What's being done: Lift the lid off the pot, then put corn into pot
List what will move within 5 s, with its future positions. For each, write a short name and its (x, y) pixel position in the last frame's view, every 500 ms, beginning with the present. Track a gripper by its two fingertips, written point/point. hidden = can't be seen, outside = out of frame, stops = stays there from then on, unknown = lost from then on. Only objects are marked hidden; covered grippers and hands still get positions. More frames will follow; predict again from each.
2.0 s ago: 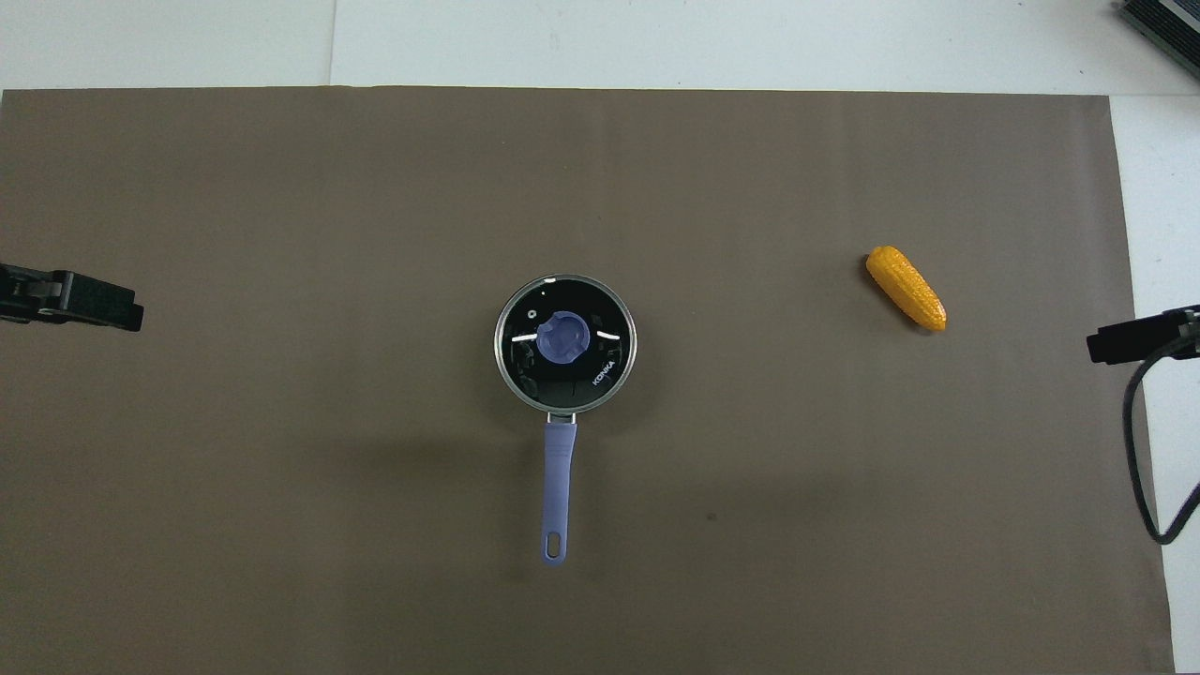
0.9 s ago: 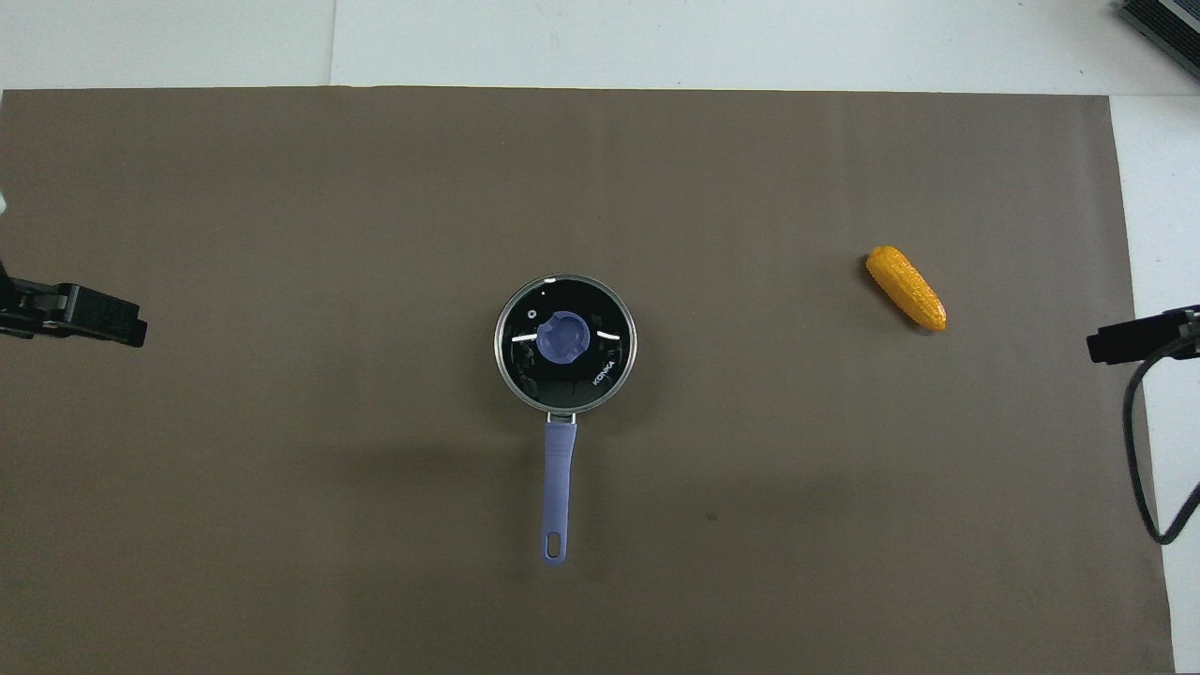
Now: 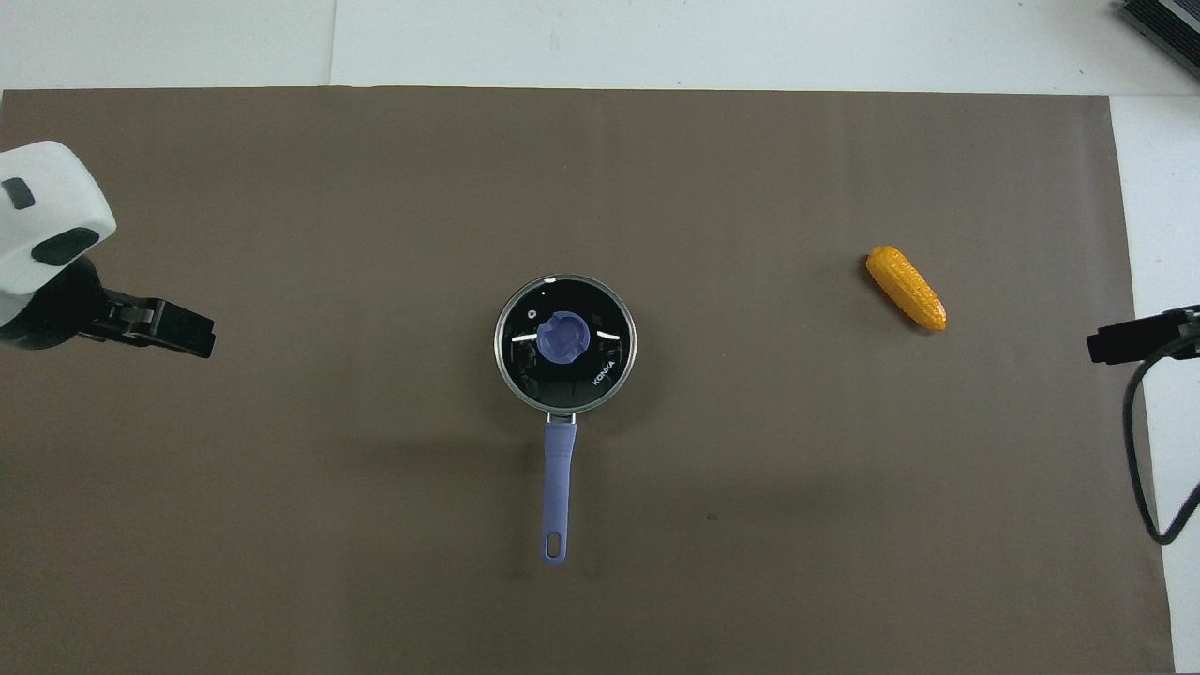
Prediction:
glass lid with blue knob: (564, 343) (564, 343) (564, 343) (564, 343) (564, 343) (564, 343) (564, 343) (564, 343) (560, 336) (555, 325) (525, 308)
robot's left gripper: (199, 343)/(101, 329) (281, 331)/(186, 320) (380, 329)/(289, 321) (457, 339)/(371, 338) (537, 340)/(460, 344) (582, 326)/(506, 337) (594, 332)/(521, 342) (593, 329)/(522, 340) (580, 329)/(534, 336) (570, 317)/(523, 325) (535, 294)/(487, 303)
robot's right gripper: outside/(1099, 348) outside/(1099, 348) outside/(1099, 348) outside/(1099, 348) outside/(1099, 348) outside/(1097, 348) (1154, 310)/(1055, 325) (1025, 274)/(948, 288) (948, 232)/(892, 268) (927, 254)/(878, 294) (913, 265)/(886, 286)

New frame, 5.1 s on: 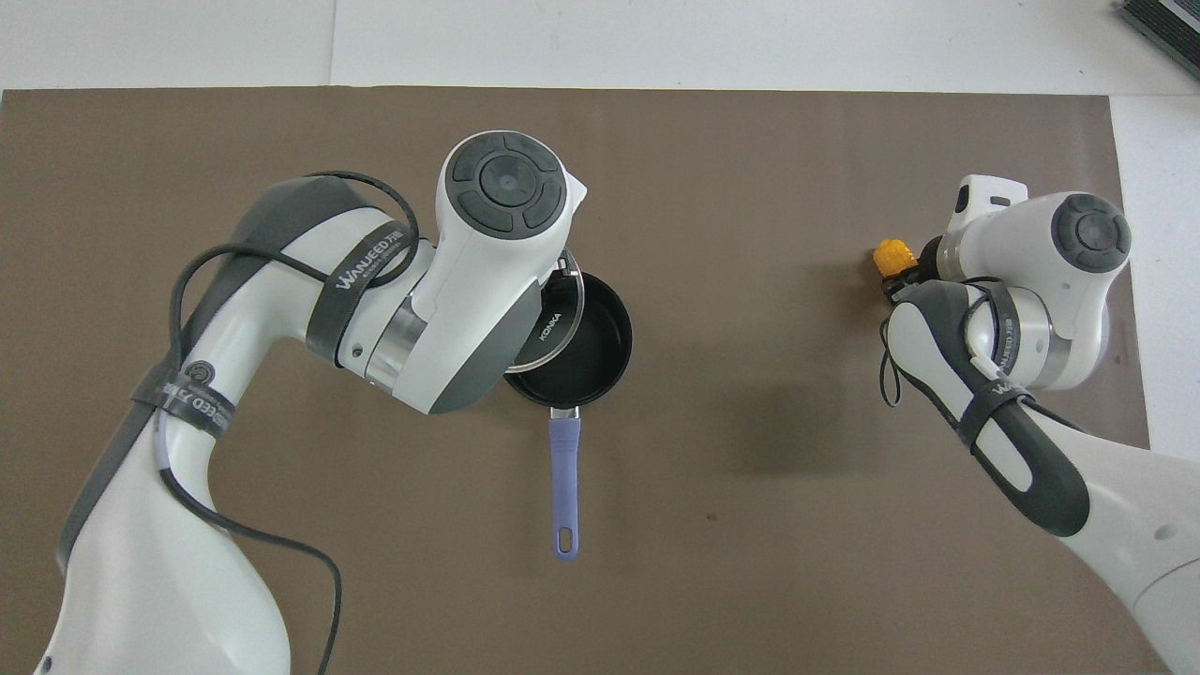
glass lid with blue knob: (514, 302) (422, 306) (363, 352) (324, 401) (288, 436) (259, 439) stops
yellow corn cob: (913, 281) (937, 259) (845, 256) hidden hidden hidden hidden (557, 349) stops
robot's left gripper: (520, 289)/(470, 299) (430, 293)/(381, 303) (368, 333)/(319, 345) (324, 400)/(277, 416) (290, 428)/(244, 447) (267, 414)/(202, 444) (280, 329)/(209, 359) (308, 267)/(235, 286) (242, 266)/(161, 274) (174, 302)/(85, 305) (140, 325)/(41, 329)
robot's right gripper: (910, 267)/(890, 282) (933, 250)/(910, 263) (854, 249)/(827, 259) (739, 258)/(709, 264) (595, 298)/(567, 300) (579, 310)/(551, 313) (584, 324)/(557, 328) (580, 331)/(553, 334) (595, 331)/(543, 339) (638, 295)/(566, 301) (828, 234)/(744, 235)

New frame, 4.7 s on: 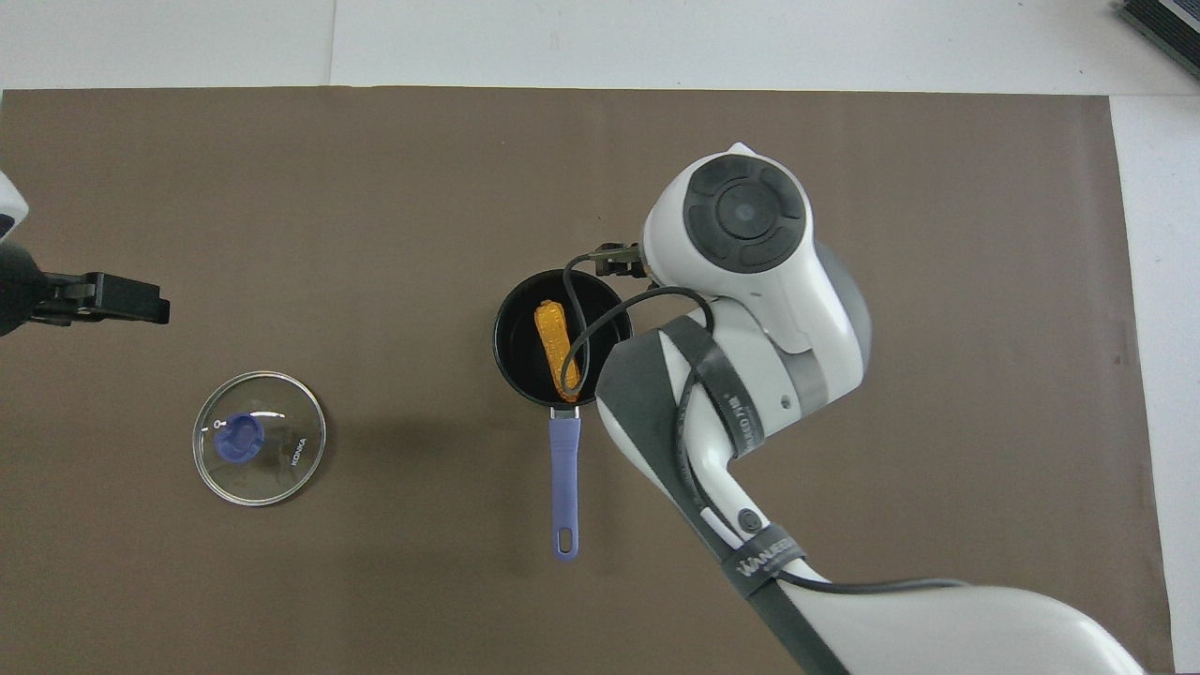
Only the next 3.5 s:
robot's left gripper: (157, 309)/(64, 313) (144, 337)/(44, 340) (118, 353)/(13, 351) stops
robot's right gripper: (704, 262)/(626, 265) (902, 238)/(814, 241) (1065, 253)/(972, 254) (1162, 259)/(1064, 256) outside/(1099, 288) outside/(1111, 325) outside/(1117, 315) outside/(1116, 325)

